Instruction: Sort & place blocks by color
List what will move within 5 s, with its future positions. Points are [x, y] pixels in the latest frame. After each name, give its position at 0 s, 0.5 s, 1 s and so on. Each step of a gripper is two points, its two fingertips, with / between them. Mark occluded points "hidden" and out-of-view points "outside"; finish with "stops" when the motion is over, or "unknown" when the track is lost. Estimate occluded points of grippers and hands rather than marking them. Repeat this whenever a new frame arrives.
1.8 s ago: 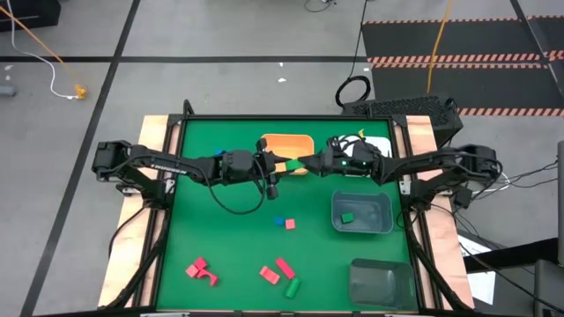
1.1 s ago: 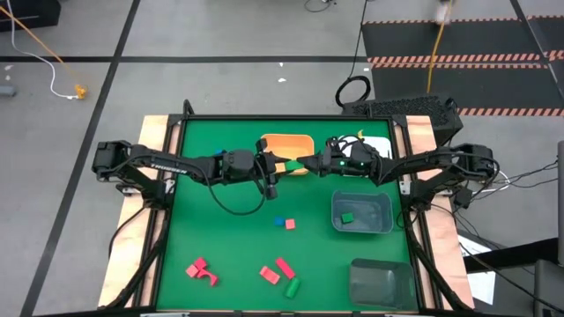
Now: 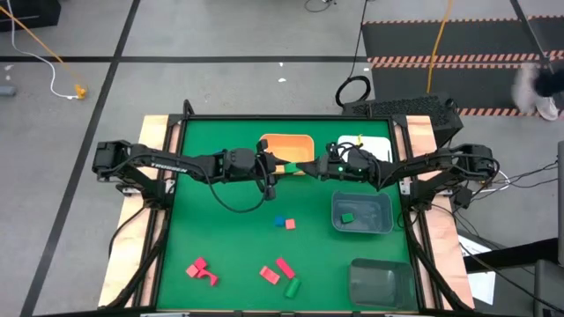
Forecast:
green rectangular block: [293, 167] [293, 169] [293, 175] [296, 178] [306, 180] [329, 192] [352, 217] [352, 210] stops
robot's left gripper: [291, 164]/[292, 172] [292, 166]/[293, 174] [292, 168]/[294, 176] [293, 172]/[295, 182] [294, 171]/[297, 181] [294, 172]/[297, 181] [292, 173]/[295, 183] [287, 177]/[290, 186] [287, 197]/[289, 205] [258, 223]/[262, 231] [234, 261]/[243, 263]
robot's right gripper: [296, 164]/[296, 166] [296, 165]/[296, 166] [296, 170]/[296, 170] [296, 177]/[296, 177] [306, 176]/[306, 176] [333, 191]/[333, 191] [357, 213]/[357, 213] [352, 206]/[358, 206] [334, 173]/[333, 174] [327, 190]/[324, 189] [325, 199]/[321, 193]

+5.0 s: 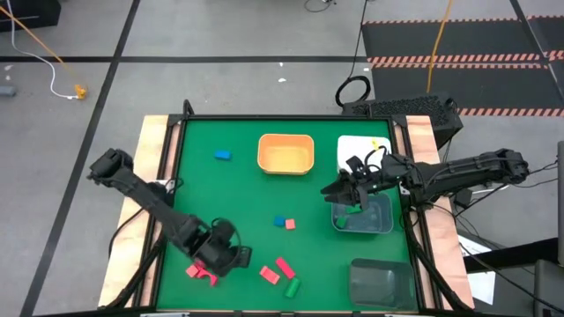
red arch block: [208, 276] hidden hidden hidden hidden hidden [287, 229] [301, 208] [302, 183] [288, 159] [278, 150]
robot's left gripper: [234, 261]/[243, 263] [210, 285]/[221, 283] [202, 285]/[212, 285] [215, 278]/[225, 278] [223, 276]/[224, 277] [239, 274]/[241, 274] [280, 242]/[281, 243] [307, 211]/[308, 213] [302, 195]/[302, 197] [285, 167]/[286, 169] [277, 156]/[277, 158]
robot's right gripper: [325, 199]/[321, 193] [327, 204]/[322, 196] [327, 204]/[322, 196] [327, 204]/[322, 196] [327, 203]/[322, 196] [327, 203]/[322, 196] [327, 203]/[322, 196] [326, 202]/[322, 195] [320, 177]/[320, 171] [320, 153]/[325, 150] [316, 151]/[322, 150]

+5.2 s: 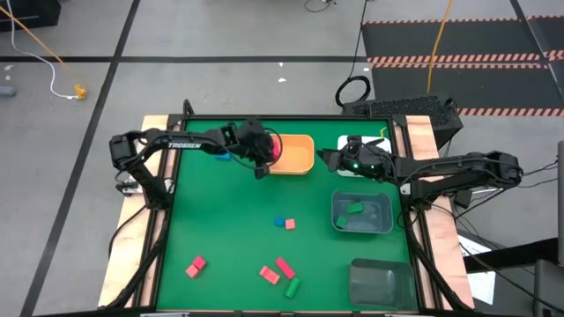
blue rectangular block: [223, 155] [223, 155] [223, 155] [223, 155] hidden hidden hidden hidden hidden [221, 143] [221, 142]
robot's left gripper: [275, 158]/[275, 160] [275, 156]/[277, 161] [258, 139]/[260, 148] [226, 142]/[225, 151] [224, 148]/[223, 157] [221, 146]/[220, 155] [221, 145]/[219, 154] [222, 142]/[221, 151] [221, 140]/[222, 149] [216, 135]/[217, 144] [215, 138]/[217, 146]

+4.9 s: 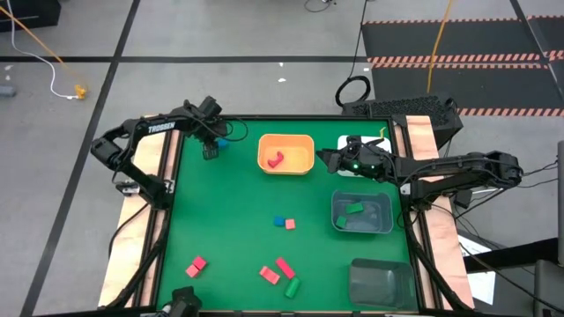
blue rectangular block: [221, 143] [223, 139] [225, 136] [227, 132] [264, 167] [277, 199] [296, 213] [301, 212] stops
robot's left gripper: [215, 138]/[216, 146] [216, 141]/[218, 149] [220, 145]/[222, 150] [226, 135]/[230, 139] [260, 168]/[262, 173] [275, 199]/[277, 205] [293, 214]/[295, 220] [299, 211]/[302, 218] [297, 213]/[300, 219] [296, 210]/[298, 217] [299, 209]/[301, 216]
robot's right gripper: [316, 151]/[322, 149] [316, 151]/[322, 149] [316, 151]/[322, 149] [313, 156]/[317, 155] [310, 174]/[312, 175] [314, 201]/[315, 203] [316, 210]/[320, 212] [311, 209]/[316, 212] [305, 208]/[309, 211] stops

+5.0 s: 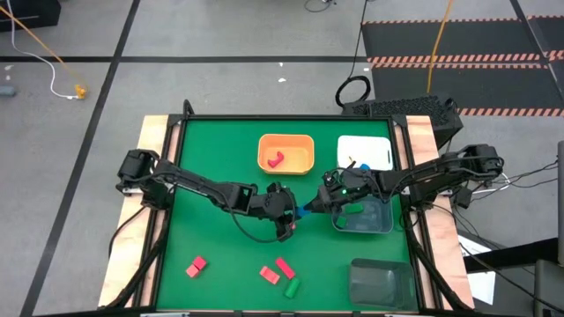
blue rectangular block: [303, 210] [302, 210] [301, 209] [318, 186] [339, 160] [349, 157] stops
robot's left gripper: [299, 209]/[301, 216] [299, 208]/[301, 215] [300, 205]/[305, 219] [303, 204]/[308, 221] [305, 200]/[308, 217] [304, 193]/[307, 209] [298, 194]/[301, 209] [274, 212]/[275, 229] [279, 211]/[280, 229] [281, 214]/[282, 231] [281, 220]/[281, 228]
robot's right gripper: [303, 209]/[307, 211] [305, 209]/[306, 210] [305, 206]/[306, 206] [320, 180]/[321, 180] [343, 160]/[344, 159] [357, 149]/[359, 148] [352, 149]/[360, 145] [346, 150]/[350, 142] [336, 168]/[339, 157] [329, 175]/[332, 164] [327, 176]/[331, 165]

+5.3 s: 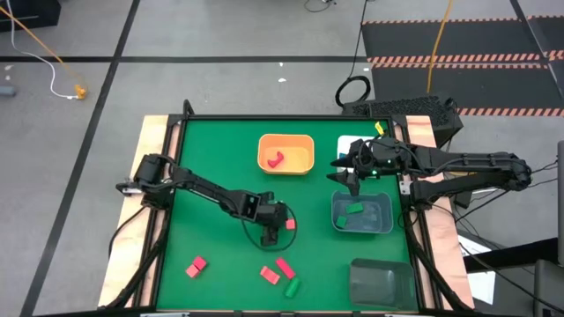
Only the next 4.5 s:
blue cube: hidden hidden [300, 187] [301, 185] [302, 186] [302, 187] [300, 185] [298, 183] [301, 178] [312, 177]
robot's left gripper: [279, 219]/[280, 226] [288, 190]/[290, 198] [301, 181]/[304, 189] [302, 181]/[304, 189] [302, 184]/[304, 192] [302, 181]/[304, 190] [302, 173]/[307, 193] stops
robot's right gripper: [327, 176]/[331, 165] [325, 173]/[329, 169] [312, 188]/[313, 189] [299, 187]/[300, 190] [297, 185]/[298, 188] [298, 186]/[298, 187] [298, 184]/[298, 185] [298, 182]/[298, 182] [301, 173]/[301, 173] [317, 169]/[317, 169]

